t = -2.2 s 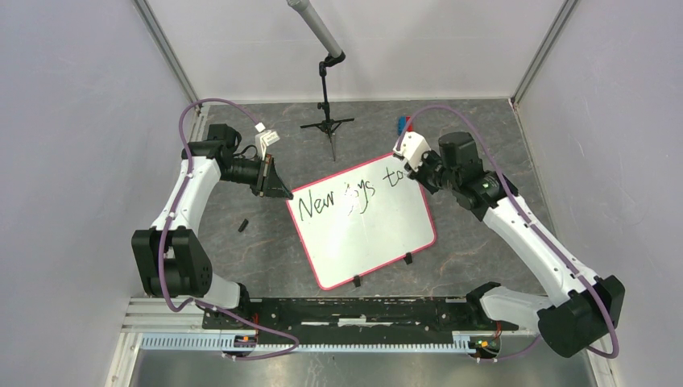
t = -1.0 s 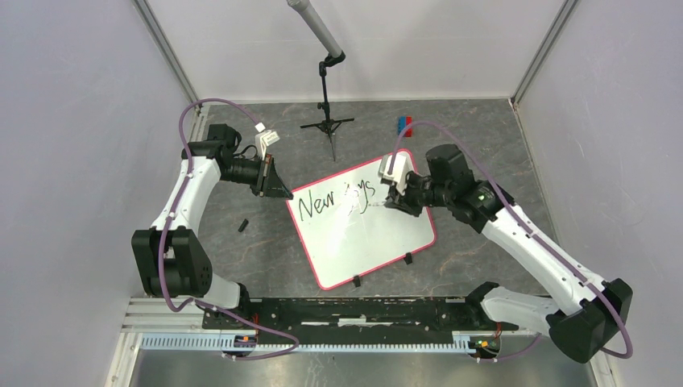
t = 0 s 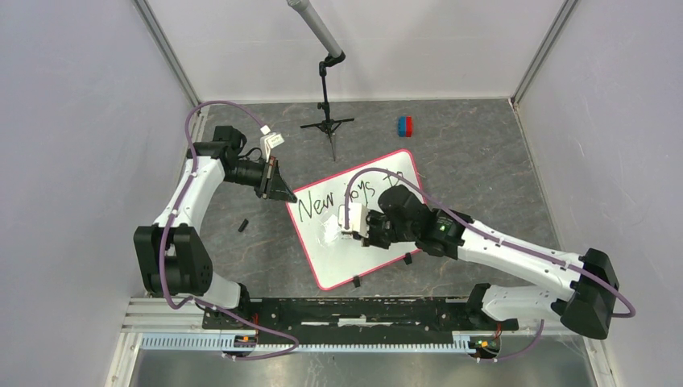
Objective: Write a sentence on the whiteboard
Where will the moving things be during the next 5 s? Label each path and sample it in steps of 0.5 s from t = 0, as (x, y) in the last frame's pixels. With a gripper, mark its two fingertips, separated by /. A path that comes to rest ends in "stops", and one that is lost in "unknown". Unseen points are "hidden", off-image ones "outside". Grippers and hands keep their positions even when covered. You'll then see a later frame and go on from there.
white marker pen: (361, 239) (358, 236) (358, 242) (359, 251) (359, 258) (355, 251) (358, 247) (364, 242) (366, 240) stops
robot's right gripper: (356, 235)/(357, 233) (357, 228)/(357, 226) (354, 231)/(355, 229) (359, 246)/(359, 244) (357, 256)/(357, 254) (350, 244)/(350, 242) (356, 239)/(356, 237) (363, 237)/(363, 235) (364, 236)/(364, 234) (362, 237)/(362, 235) (367, 231)/(367, 230)

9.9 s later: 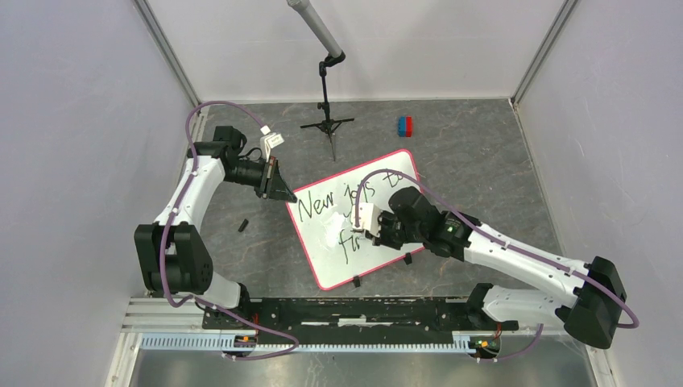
white marker pen: (372, 239) (376, 236) (380, 243) (385, 243) (386, 236) (383, 234) (381, 235) (382, 241) (383, 229) (382, 221) (383, 227)
robot's right gripper: (371, 235)/(371, 233) (374, 232)/(374, 230) (377, 241)/(377, 239) (382, 241)/(382, 239) (382, 231)/(382, 229) (381, 231)/(381, 229) (378, 233)/(378, 231) (380, 241)/(380, 239) (382, 225)/(383, 223) (382, 215)/(382, 213) (382, 225)/(382, 223)

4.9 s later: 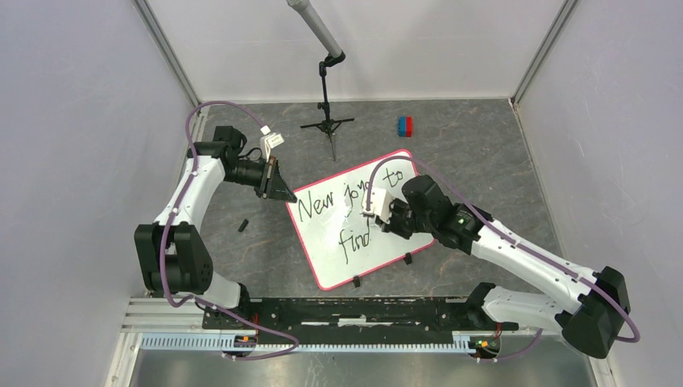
white marker pen: (383, 226) (385, 236) (386, 239) (390, 239) (393, 235) (393, 238) (392, 236) (389, 217) (383, 197) (386, 186) (387, 179)
robot's left gripper: (297, 199)/(297, 199) (297, 199)/(297, 199) (297, 199)/(297, 199) (297, 199)/(297, 199) (297, 199)/(297, 199) (297, 199)/(297, 199) (297, 199)/(297, 199) (284, 175)/(292, 181) (227, 191)/(240, 191) (231, 214)/(242, 219) (236, 220)/(243, 224)
robot's right gripper: (382, 223)/(382, 221) (383, 235)/(383, 233) (385, 237)/(385, 235) (389, 238)/(389, 236) (391, 226)/(391, 224) (395, 234)/(396, 232) (395, 234)/(395, 232) (385, 214)/(385, 212) (379, 193)/(380, 191) (382, 185)/(383, 183) (387, 181)/(388, 179)

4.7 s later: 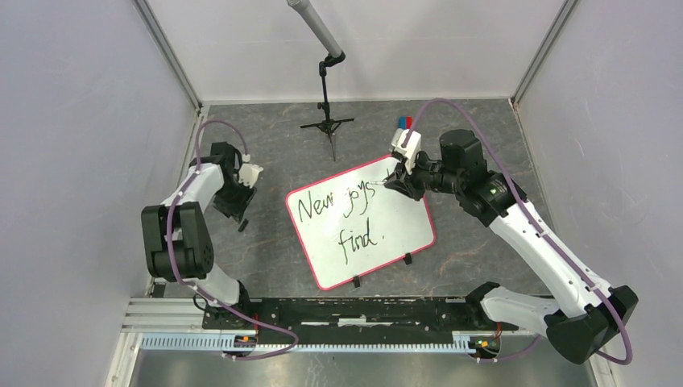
white marker pen: (387, 183) (387, 175) (387, 168) (390, 151) (383, 129) (355, 150) (339, 188) (339, 184) (334, 183) (328, 183) (326, 182)
black marker cap: (243, 226) (246, 216) (249, 207) (250, 178) (261, 134) (286, 127) (292, 134) (300, 151) (303, 154) stops
robot's left gripper: (231, 216)/(240, 221) (240, 222)/(247, 226) (247, 225)/(248, 226) (249, 164)/(250, 164) (260, 124)/(261, 124) (284, 122)/(284, 121) (292, 130)/(292, 129) (300, 149)/(299, 148) stops
robot's right gripper: (386, 182)/(387, 180) (387, 181)/(388, 179) (388, 176)/(389, 175) (385, 156)/(386, 154) (392, 116)/(394, 114) (354, 149)/(356, 147) (339, 195)/(340, 194) (342, 190)/(342, 190) (334, 188)/(335, 187) (328, 188)/(329, 187) (326, 189)/(327, 188)

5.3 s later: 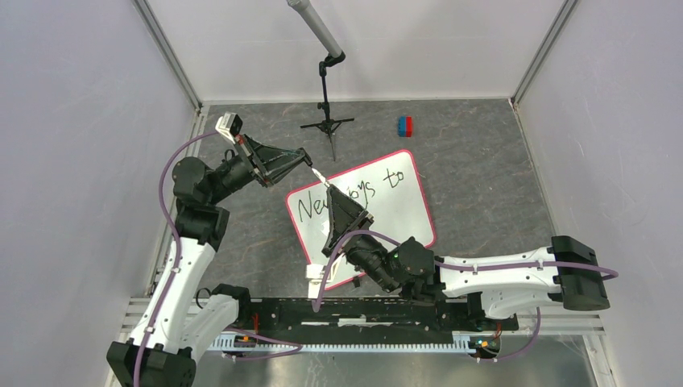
white marker pen: (326, 182) (325, 182) (325, 183) (325, 183) (327, 181) (330, 177) (334, 174) (364, 161) (378, 140) (384, 145) (372, 174)
black marker cap: (306, 157) (307, 159) (311, 163) (314, 164) (317, 163) (319, 159) (324, 156) (352, 145) (361, 127) (365, 140) (352, 175)
robot's left gripper: (304, 153)/(304, 153) (305, 155)/(305, 154) (310, 161)/(309, 160) (314, 164)/(314, 164) (318, 162)/(318, 161) (320, 158)/(320, 158) (319, 156)/(319, 155) (298, 143)/(300, 130) (293, 131)/(304, 133) (297, 148)/(313, 167) (326, 171)/(334, 203)
robot's right gripper: (326, 189)/(327, 188) (326, 189)/(327, 188) (324, 186)/(324, 185) (323, 183)/(323, 183) (325, 180)/(325, 180) (327, 175)/(327, 174) (327, 173)/(327, 172) (362, 163)/(363, 162) (385, 127)/(386, 125) (390, 127)/(391, 125) (371, 175)/(371, 174)

